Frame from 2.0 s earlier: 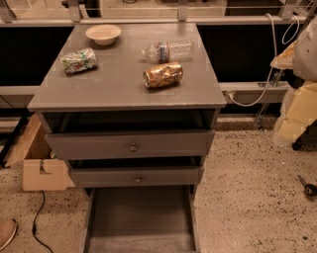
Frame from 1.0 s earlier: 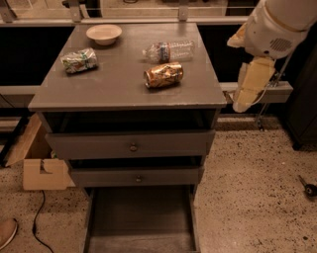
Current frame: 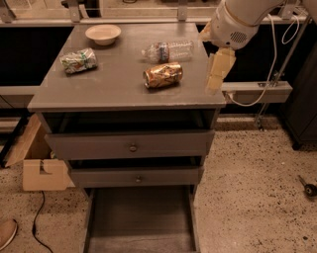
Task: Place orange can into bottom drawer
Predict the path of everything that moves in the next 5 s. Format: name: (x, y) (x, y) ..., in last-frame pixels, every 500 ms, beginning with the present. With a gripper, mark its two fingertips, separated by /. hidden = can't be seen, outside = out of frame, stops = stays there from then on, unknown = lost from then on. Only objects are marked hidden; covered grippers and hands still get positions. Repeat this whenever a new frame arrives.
orange can: (163, 75) (163, 75) (163, 75) (163, 75) (163, 75) (166, 79) (175, 81) (188, 91) (194, 95) (197, 109) (200, 130)
robot gripper: (211, 92)/(199, 38) (196, 91)/(185, 39) (178, 89)/(167, 42) (169, 93)/(158, 51) (162, 98)/(155, 61) (163, 90)/(161, 68) (172, 92)/(169, 69) (184, 104)/(182, 80) (189, 108)/(187, 83) (192, 121)/(191, 96) (193, 142)/(195, 118)

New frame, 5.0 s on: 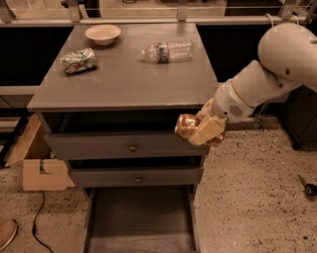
orange can: (200, 130) (186, 151) (172, 173) (171, 184) (166, 197) (159, 204) (153, 210) (154, 214) (157, 218) (155, 220) (152, 223)
robot gripper: (193, 142)/(195, 118) (179, 163)/(183, 138) (165, 183)/(171, 159) (164, 194)/(170, 171) (159, 205)/(166, 184) (153, 212)/(159, 192) (148, 218)/(153, 199) (149, 222)/(154, 204) (152, 226)/(156, 209) (150, 227)/(154, 211) (148, 230)/(152, 214)

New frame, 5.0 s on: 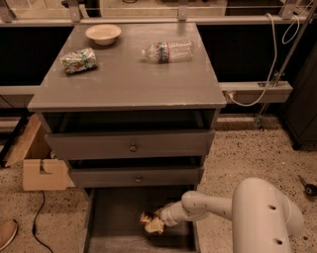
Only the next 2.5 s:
orange can: (152, 223) (150, 224) (149, 225) (147, 228) stops
robot gripper: (148, 230)/(152, 214) (146, 231)/(151, 215) (145, 231)/(150, 215) (144, 235)/(153, 212) (153, 235)/(167, 206) (162, 233)/(177, 202)

